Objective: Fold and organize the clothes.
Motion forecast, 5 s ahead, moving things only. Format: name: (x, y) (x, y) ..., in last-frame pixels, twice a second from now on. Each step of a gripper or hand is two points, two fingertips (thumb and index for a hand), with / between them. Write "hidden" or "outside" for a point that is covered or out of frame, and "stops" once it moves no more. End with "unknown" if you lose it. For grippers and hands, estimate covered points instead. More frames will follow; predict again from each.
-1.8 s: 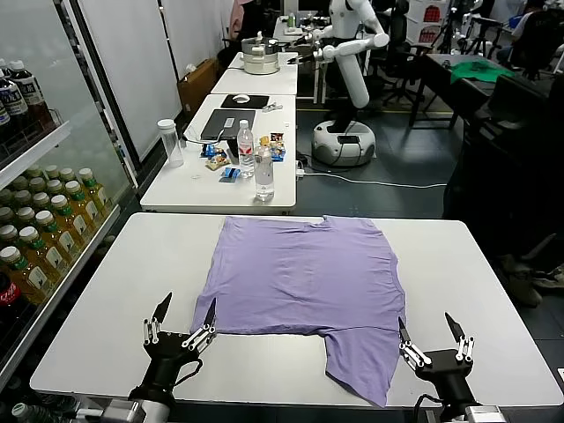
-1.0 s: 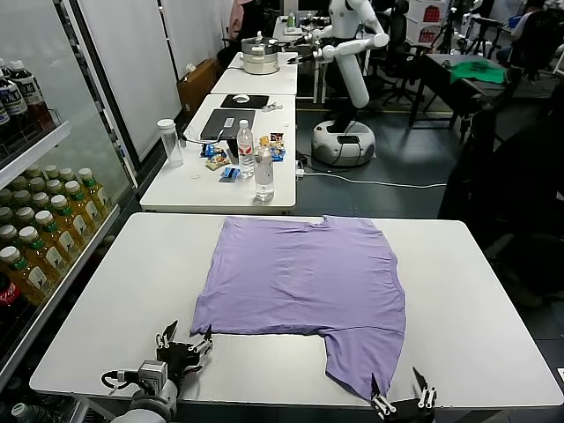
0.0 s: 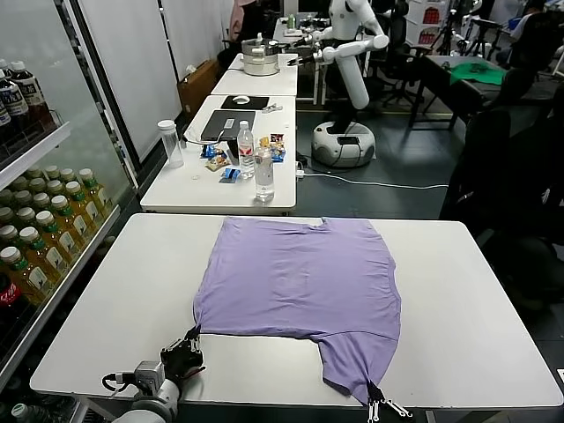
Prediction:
purple T-shirt: (306, 290) (305, 285) (303, 275) (302, 268) (302, 266) (302, 267) (303, 267) (305, 270) (308, 286) (310, 312) (310, 318)
robot's left gripper: (197, 328)/(199, 328) (203, 305)/(205, 305) (209, 291)/(211, 291) (209, 282)/(211, 282) (198, 280)/(215, 281) (190, 289)/(222, 291) (200, 288)/(218, 289) (207, 291)/(210, 291) (205, 313)/(208, 313) (200, 345)/(204, 345) (181, 318)/(207, 321)
robot's right gripper: (373, 385)/(371, 385) (394, 329)/(391, 329) (390, 292)/(387, 292) (380, 279)/(377, 279) (390, 277)/(371, 281) (413, 295)/(379, 297) (399, 307)/(382, 308) (396, 312)/(393, 312) (413, 333)/(410, 334) (427, 353)/(417, 355) (429, 308)/(396, 314)

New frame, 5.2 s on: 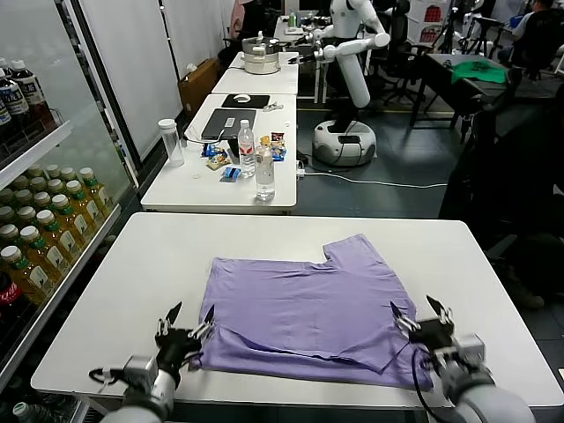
purple T-shirt: (310, 318) (310, 318) (310, 318) (310, 318) (310, 319) (311, 323) (312, 326) (312, 332) (312, 336) (311, 337) (306, 336)
robot's left gripper: (179, 303)/(213, 305) (194, 265)/(226, 267) (202, 255)/(232, 256) (214, 264)/(233, 265) (222, 269)/(224, 269) (223, 266)/(224, 266) (225, 280)/(227, 281) (220, 297)/(222, 297) (212, 301)/(221, 303) (196, 309)/(226, 311) (196, 323)/(218, 323)
robot's right gripper: (417, 286)/(382, 291) (391, 245)/(361, 249) (386, 240)/(357, 242) (378, 249)/(355, 251) (365, 256)/(359, 257) (367, 247)/(365, 247) (382, 257)/(380, 258) (396, 286)/(393, 287) (397, 299)/(387, 300) (417, 308)/(386, 310) (425, 313)/(389, 315)

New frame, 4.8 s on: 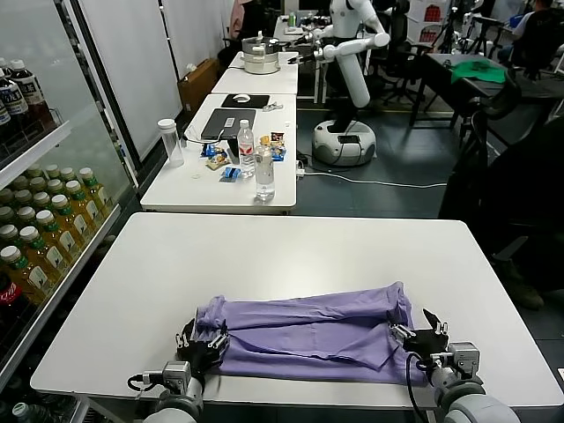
purple T-shirt: (310, 337) (300, 335) (268, 326) (248, 320) (273, 322) (273, 325) (272, 326) (272, 326) (272, 326) (272, 326) (234, 316)
human hand: outside outside outside outside outside outside (547, 265)/(539, 271) (533, 264)/(526, 271) (548, 265)/(543, 271) stops
robot's left gripper: (193, 322)/(224, 323) (197, 322)/(208, 321) (144, 292)/(147, 291) (185, 272)/(187, 272) (258, 283)/(261, 283) (296, 297)/(311, 294) (257, 297)/(287, 292) (201, 304)/(235, 303) (208, 314)/(235, 315) (222, 313)/(228, 312) (213, 301)/(214, 300)
robot's right gripper: (424, 313)/(387, 314) (429, 312)/(392, 314) (431, 309)/(394, 310) (433, 311)/(395, 313) (437, 313)/(399, 314) (437, 314)/(399, 315) (436, 314)/(398, 314) (435, 314)/(397, 315) (436, 314)/(397, 314) (437, 316)/(399, 316) (440, 317)/(400, 316)

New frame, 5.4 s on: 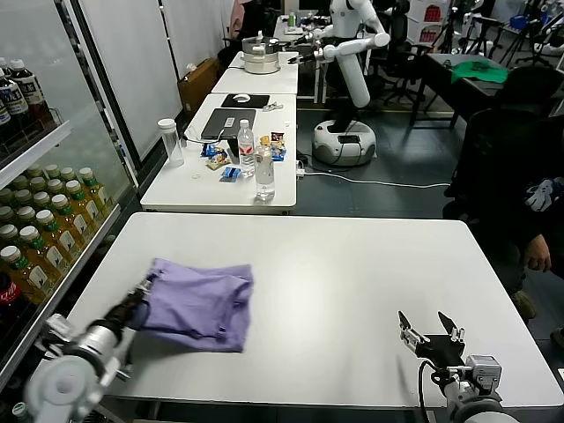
purple T-shirt: (196, 306) (182, 289) (247, 282) (287, 305) (287, 305) (294, 298) (301, 291) (308, 288) (317, 287) stops
human hand: (550, 265)/(545, 271) (550, 265)/(545, 271) (550, 265)/(545, 271) (550, 265)/(545, 271) (551, 265)/(546, 271) (554, 266)/(548, 271) (557, 266)/(551, 271) outside outside (562, 266)/(557, 271) (556, 266)/(551, 271)
robot's left gripper: (157, 279)/(158, 278) (168, 249)/(170, 248) (276, 260)/(278, 260) (307, 263)/(324, 260) (231, 260)/(264, 258) (194, 268)/(228, 266) (189, 269)/(225, 268) (193, 269)/(229, 269) (195, 269)/(231, 270) (199, 273)/(237, 277) (198, 281)/(237, 287)
robot's right gripper: (437, 315)/(398, 315) (438, 314)/(399, 314) (449, 309)/(409, 308) (447, 297)/(408, 298) (395, 292)/(359, 294) (347, 299)/(316, 302) (337, 294)/(325, 295) (363, 271)/(350, 274) (404, 263)/(371, 268) (436, 280)/(395, 285) (443, 284)/(400, 289)

